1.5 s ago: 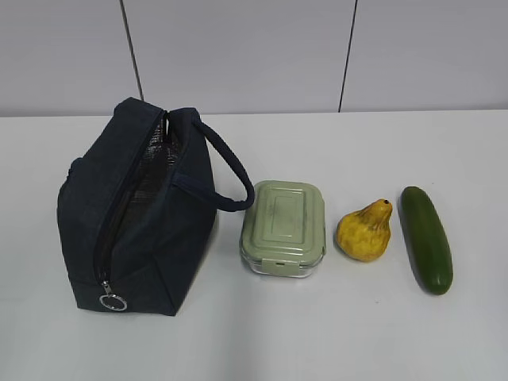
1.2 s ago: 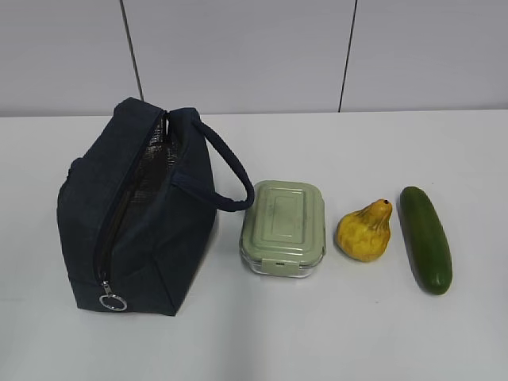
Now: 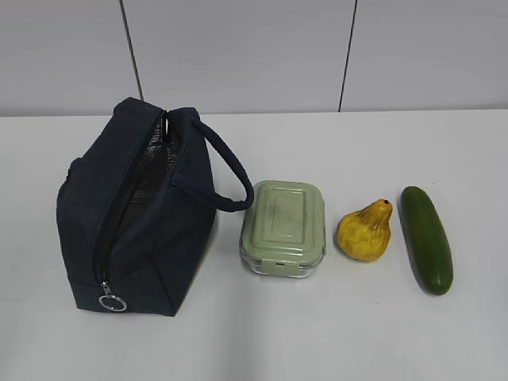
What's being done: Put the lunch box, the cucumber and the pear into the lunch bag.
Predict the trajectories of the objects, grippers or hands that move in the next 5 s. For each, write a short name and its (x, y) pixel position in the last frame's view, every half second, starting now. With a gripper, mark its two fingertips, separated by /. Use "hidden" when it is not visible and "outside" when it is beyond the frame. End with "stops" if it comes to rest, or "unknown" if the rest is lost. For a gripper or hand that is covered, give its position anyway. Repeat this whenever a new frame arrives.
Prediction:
green cucumber: (426, 240) (426, 240) (426, 240) (426, 240) (426, 240) (426, 240) (426, 240) (427, 232) (429, 227) (408, 167) (317, 120)
robot's left gripper: outside outside outside (33, 128)/(55, 127) (36, 125)/(57, 125) (42, 127)/(63, 128) (56, 140)/(76, 141) (62, 156)/(83, 156) (71, 189)/(90, 189) (87, 200)/(87, 200) (90, 194)/(90, 194)
robot's right gripper: outside outside outside (462, 182)/(500, 181) (405, 192)/(444, 190) (394, 195)/(431, 192) (402, 211)/(433, 209) (404, 201)/(430, 199) (405, 197)/(431, 196) (391, 136)/(418, 137) (306, 74)/(332, 81)

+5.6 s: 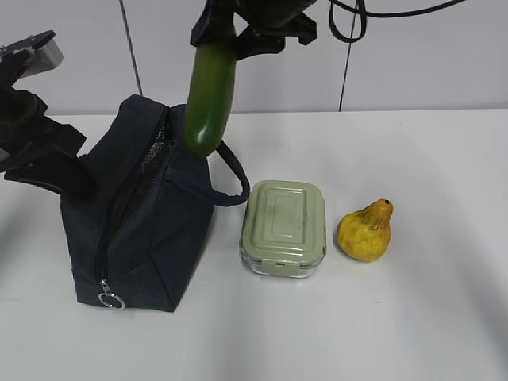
green cucumber: (210, 95) (154, 89) (169, 159) (163, 164) hidden hidden hidden hidden hidden hidden hidden
yellow pear: (364, 232) (364, 232) (364, 232) (364, 232) (364, 232) (364, 232) (364, 232) (364, 232) (364, 229) (363, 227) (316, 218)
robot's right gripper: (200, 38)/(229, 51) (147, 21)/(178, 36) (150, 106)/(178, 108) (134, 126)/(175, 128) (148, 94)/(191, 90) (249, 101)/(287, 93) (311, 147)/(348, 133) (374, 182)/(411, 180) (363, 212)/(397, 210) (362, 215)/(378, 214) (323, 107)/(339, 107)

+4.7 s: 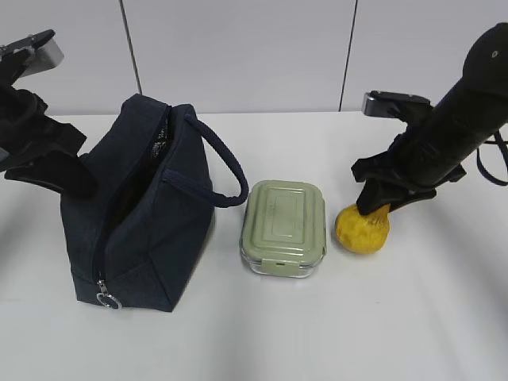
green-lidded lunch box: (283, 229) (283, 229) (283, 229) (283, 229) (283, 229) (283, 229) (281, 228) (280, 228) (281, 221) (289, 204) (243, 132)
yellow pear: (363, 226) (290, 214) (217, 202) (159, 192) hidden hidden hidden hidden hidden hidden hidden
robot's right gripper: (363, 206)/(379, 205) (245, 74)/(262, 73) (148, 117)/(166, 114) (156, 148)/(194, 136) (291, 156)/(326, 160) (306, 197)/(334, 215) (300, 211)/(319, 234) (299, 216)/(317, 238) (293, 220)/(312, 240) (296, 218)/(309, 230) (306, 86)/(321, 98)

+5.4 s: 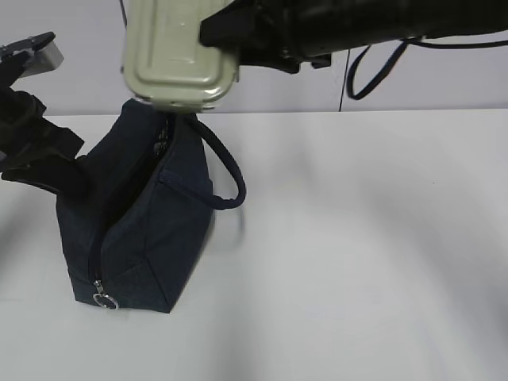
navy lunch bag: (138, 207) (143, 208) (151, 206) (144, 206) (140, 207) (140, 208) (139, 208) (139, 208) (138, 208) (148, 207) (196, 201)
green-lidded lunch box: (182, 49) (183, 132) (171, 197) (149, 189) (144, 192) (148, 194) (153, 197) (153, 199) (151, 200) (159, 200) (211, 195)
yellow pear: hidden (128, 243) (133, 248) (121, 250) (113, 252) (113, 252) (113, 251) (113, 251) (113, 251) (113, 252) hidden
robot's left gripper: (88, 194)/(88, 194) (88, 194)/(88, 194) (94, 188)/(94, 188) (94, 188)/(94, 188) (92, 190)/(92, 190) (96, 188)/(96, 188) (97, 188)/(97, 188) (97, 188)/(97, 188) (97, 187)/(97, 187) (96, 187)/(96, 187) (105, 175)/(105, 175)
robot's right gripper: (208, 33)/(229, 49) (201, 123)/(224, 136) (188, 180)/(213, 189) (149, 170)/(176, 179) (131, 175)/(159, 180) (142, 178)/(171, 181) (131, 168)/(169, 166) (165, 151)/(202, 142) (166, 158)/(203, 149) (197, 179)/(199, 178) (225, 186)/(226, 185)

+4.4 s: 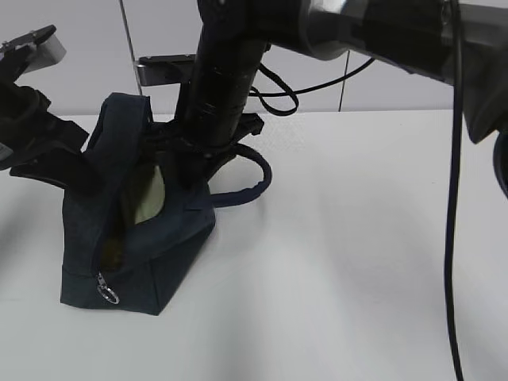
navy lunch bag: (138, 208) (186, 202) (235, 196) (244, 199) (240, 205) stops
green-lidded lunch box: (148, 201) (200, 196) (252, 192) (262, 194) hidden hidden hidden hidden hidden hidden hidden
robot's left gripper: (97, 187)/(97, 187) (98, 179)/(98, 179) (177, 168)/(177, 168) (194, 167)/(205, 167) (183, 128)/(205, 129) (129, 141)/(152, 147) (89, 162)/(112, 170) (91, 183)/(113, 192) (93, 192)/(114, 201) stops
robot's right gripper: (184, 182)/(196, 178) (214, 182)/(215, 182) (303, 186)/(304, 186) (279, 175)/(290, 172) (245, 161)/(282, 154) (220, 165)/(261, 148) (206, 301)/(245, 264) (172, 324)/(205, 300) (155, 314)/(186, 295) (159, 288)/(189, 273) (170, 281)/(170, 281)

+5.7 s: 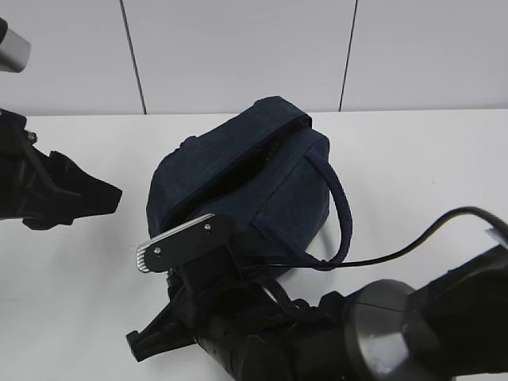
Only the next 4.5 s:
robot's left gripper: (94, 191)/(115, 200) (94, 191)/(115, 200) (94, 196)/(115, 206) (117, 199)/(131, 207) (133, 168)/(142, 170) (149, 184)/(157, 188) stops
robot's right gripper: (175, 285)/(175, 285) (174, 255)/(174, 255) (171, 220)/(171, 220) (186, 188)/(186, 188) (199, 168)/(199, 168) (195, 172)/(195, 172) (216, 131)/(222, 128) (212, 156)/(231, 149) (207, 164)/(242, 163) (194, 151)/(224, 165)

